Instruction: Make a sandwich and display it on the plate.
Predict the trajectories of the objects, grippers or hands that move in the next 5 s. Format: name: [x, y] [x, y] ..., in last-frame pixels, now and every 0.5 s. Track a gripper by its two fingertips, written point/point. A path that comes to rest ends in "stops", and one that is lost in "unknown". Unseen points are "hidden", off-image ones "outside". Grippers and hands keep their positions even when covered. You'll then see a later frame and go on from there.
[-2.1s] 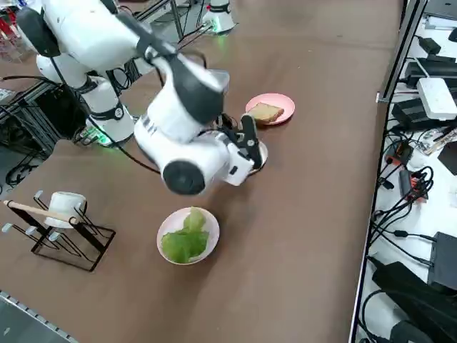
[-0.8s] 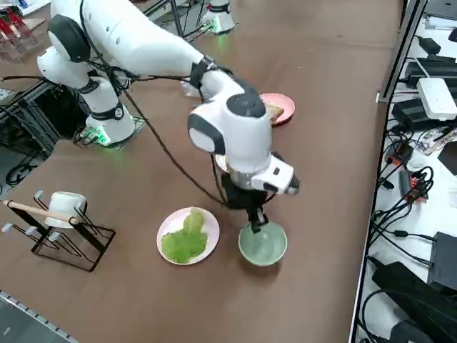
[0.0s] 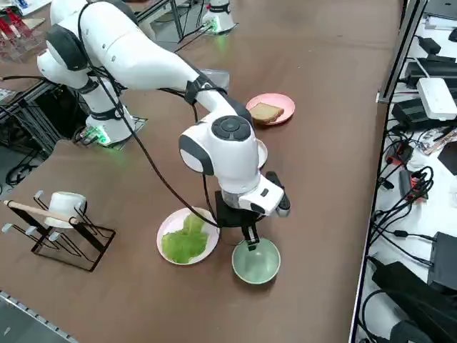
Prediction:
green lettuce leaf: [186, 239] [186, 239] [186, 239] [186, 239] [186, 239] [186, 239] [186, 239] [186, 239] [186, 240] [195, 226] [215, 195]
gripper: [251, 246]/[251, 244] [257, 253]/[251, 231] [246, 231]/[240, 203] [217, 221]/[216, 194] [185, 235]/[190, 208] [180, 241]/[185, 215] [173, 249]/[178, 223] [173, 253]/[177, 230] [175, 246]/[175, 242] [171, 237]/[171, 236] [191, 194]/[191, 193]

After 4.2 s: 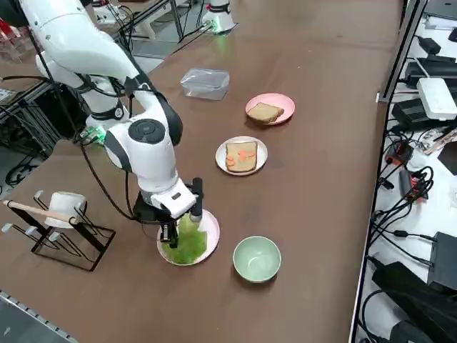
green lettuce leaf: [186, 241] [205, 211] [225, 180] [244, 150] [244, 150] [244, 151] [244, 152] [243, 154] stops
gripper: [174, 244]/[174, 242] [174, 220]/[175, 218] [214, 171]/[214, 170] [235, 149]/[235, 148] [238, 147]/[239, 146] [238, 149]/[238, 148] [236, 152]/[236, 151] [234, 156]/[237, 146] [236, 151]/[241, 136] [250, 127]/[256, 109] [259, 108]/[271, 89]

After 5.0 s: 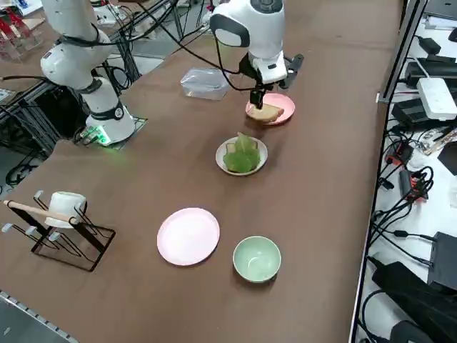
plain bread slice: [265, 113] [265, 113] [265, 113] [265, 113] [265, 113] [267, 113] [269, 111] [271, 109] [261, 110] [252, 112] [246, 119]
gripper: [259, 108]/[271, 89] [257, 112]/[272, 97] [247, 119]/[262, 105] [245, 125]/[260, 111] [247, 127]/[261, 114] [254, 122]/[258, 119] [256, 119]/[258, 118] [261, 107]/[263, 105] [263, 90]/[264, 88] [247, 98]/[248, 96] [231, 129]/[231, 127]

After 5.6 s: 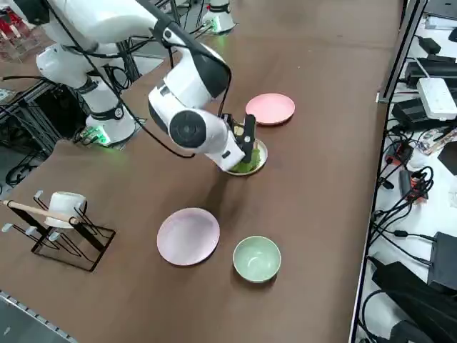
plain bread slice: [241, 134] [243, 138] [242, 138] [242, 139] [241, 140] [240, 142] [240, 142] stops
gripper: [233, 142]/[233, 139] [236, 149]/[236, 147] [236, 150]/[236, 148] [237, 153]/[237, 150] [237, 153]/[236, 151] [234, 156]/[234, 154] [235, 157]/[235, 154] [236, 157]/[236, 155] [236, 161]/[236, 154] [238, 167]/[237, 147] [244, 173]/[241, 146]

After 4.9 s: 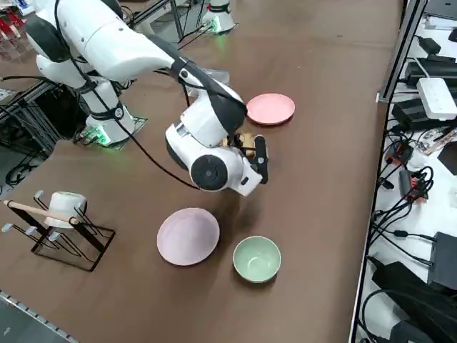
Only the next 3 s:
gripper: [243, 171]/[240, 145] [247, 168]/[246, 138] [247, 142]/[250, 111] [238, 107]/[247, 78] [232, 68]/[245, 47] [217, 48]/[234, 31] [206, 43]/[222, 26]

